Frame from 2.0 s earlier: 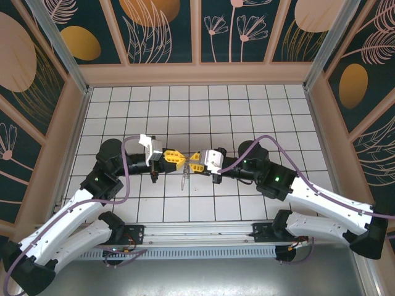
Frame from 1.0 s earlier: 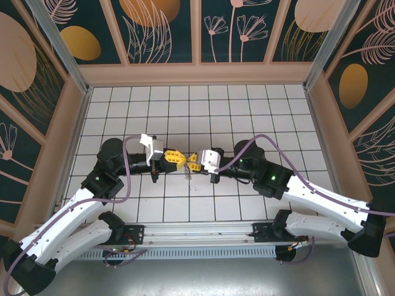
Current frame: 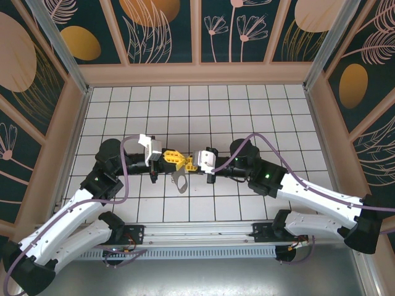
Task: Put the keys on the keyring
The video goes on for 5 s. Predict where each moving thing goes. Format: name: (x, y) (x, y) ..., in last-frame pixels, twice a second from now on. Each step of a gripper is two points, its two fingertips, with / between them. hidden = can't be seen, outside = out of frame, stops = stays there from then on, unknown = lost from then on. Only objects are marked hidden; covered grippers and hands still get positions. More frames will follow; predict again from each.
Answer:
metal key holder plate with rings: (180, 179) (188, 175) (186, 176) (185, 176) (187, 173) (188, 173) (186, 171) (184, 168) (186, 171) (188, 173) (186, 177)
robot's left gripper: (185, 159)/(185, 159) (185, 157)/(185, 157) (186, 158)/(186, 158) (186, 158)/(186, 158) (186, 158)/(186, 158) (184, 153)/(185, 157) (178, 152)/(181, 159) (182, 152)/(184, 158) (184, 155)/(184, 155) (184, 158)/(184, 158) (186, 162)/(186, 162)
robot's right gripper: (183, 165)/(183, 165) (188, 164)/(189, 159) (189, 162)/(190, 158) (189, 163)/(190, 157) (187, 162)/(188, 159) (188, 157)/(188, 157) (189, 156)/(189, 156) (187, 157)/(187, 157) (188, 157)/(188, 157) (193, 161)/(195, 154) (195, 166)/(197, 157)

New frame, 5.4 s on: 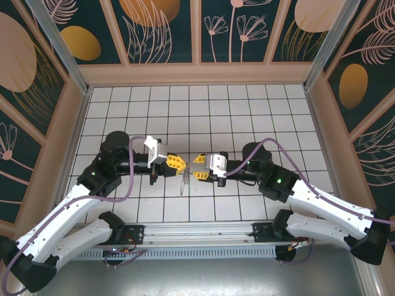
metal key holder plate with rings: (185, 179) (188, 182) (190, 184) (191, 187) (183, 188) (182, 187) (184, 186) (188, 178) (185, 183) stops
robot's right gripper: (193, 172)/(194, 163) (190, 172)/(191, 163) (188, 170)/(189, 164) (186, 169)/(186, 169) (183, 167)/(183, 167) (183, 168)/(183, 165) (189, 168)/(190, 164) (190, 166)/(191, 160) (188, 170)/(188, 165) stops

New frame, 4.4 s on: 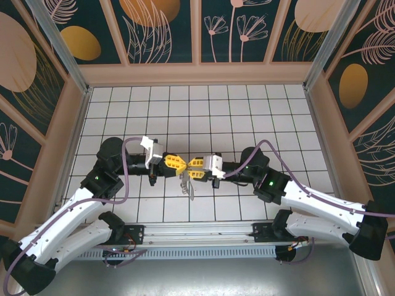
metal key holder plate with rings: (187, 184) (186, 182) (186, 181) (186, 179) (187, 177) (187, 176) (193, 188) (196, 197) stops
robot's left gripper: (186, 165)/(186, 165) (186, 165)/(186, 165) (186, 165)/(186, 165) (186, 163)/(186, 164) (182, 155)/(184, 163) (182, 157)/(184, 163) (184, 158)/(185, 164) (181, 155)/(184, 160) (181, 153)/(185, 156) (189, 154)/(195, 158) (196, 163)/(203, 167)
robot's right gripper: (187, 171)/(188, 166) (189, 168)/(189, 165) (187, 168)/(187, 166) (189, 165)/(189, 165) (190, 159)/(190, 159) (190, 162)/(190, 162) (188, 162)/(188, 162) (197, 156)/(200, 151) (206, 160)/(210, 155) (219, 152)/(230, 146) (226, 151)/(238, 145)

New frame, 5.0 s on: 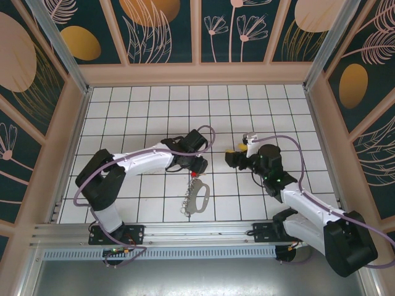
metal key holder plate with rings: (196, 197) (196, 197) (196, 197) (196, 197) (196, 198) (195, 198) (199, 185) (203, 165) (203, 179) (205, 194) (207, 197)
key with red tag: (196, 173) (196, 173) hidden hidden hidden hidden hidden hidden hidden (206, 173) hidden
robot's left gripper: (195, 163)/(203, 167) (196, 169)/(200, 171) (195, 172)/(199, 175) (196, 174)/(199, 176) (196, 174)/(199, 176) (198, 176)/(198, 176) (204, 162)/(204, 162) (205, 158)/(205, 158) (206, 164)/(206, 164) (207, 170)/(207, 170) (207, 172)/(207, 172)
robot's right gripper: (226, 151)/(238, 145) (229, 149)/(241, 144) (230, 149)/(242, 144) (230, 149)/(242, 144) (230, 150)/(242, 145) (230, 149)/(242, 144) (231, 151)/(242, 145) (229, 156)/(238, 145) (213, 173)/(218, 155) (210, 175)/(212, 159) (202, 177)/(202, 170)

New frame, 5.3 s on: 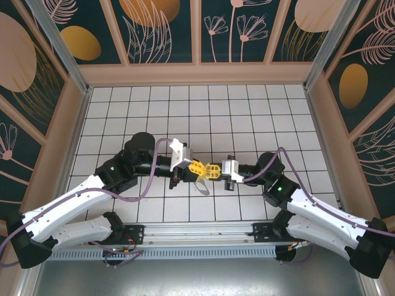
metal key holder plate with rings: (202, 186) (203, 190) (203, 194) (204, 187) (197, 162) (204, 137) (196, 124) (195, 123) (200, 131) (203, 137) (203, 137)
key with red tag: hidden hidden hidden hidden (200, 139) (205, 122) (199, 114) (200, 121) (207, 144) (212, 160) (212, 160)
robot's left gripper: (207, 172)/(207, 172) (208, 166)/(208, 166) (208, 165)/(208, 165) (206, 162)/(206, 162) (195, 144)/(200, 152) (172, 136)/(192, 146) (167, 141)/(188, 148) (162, 141)/(184, 148) (165, 145)/(186, 151) (161, 136)/(180, 137) (107, 136)/(128, 126)
robot's right gripper: (201, 171)/(201, 171) (207, 165)/(207, 165) (198, 170)/(198, 170) (201, 166)/(201, 166) (205, 150)/(205, 150) (209, 122)/(209, 122) (199, 113)/(199, 113) (200, 119)/(200, 119) (211, 146)/(212, 146) (212, 147)/(230, 140) (251, 132)/(272, 131)

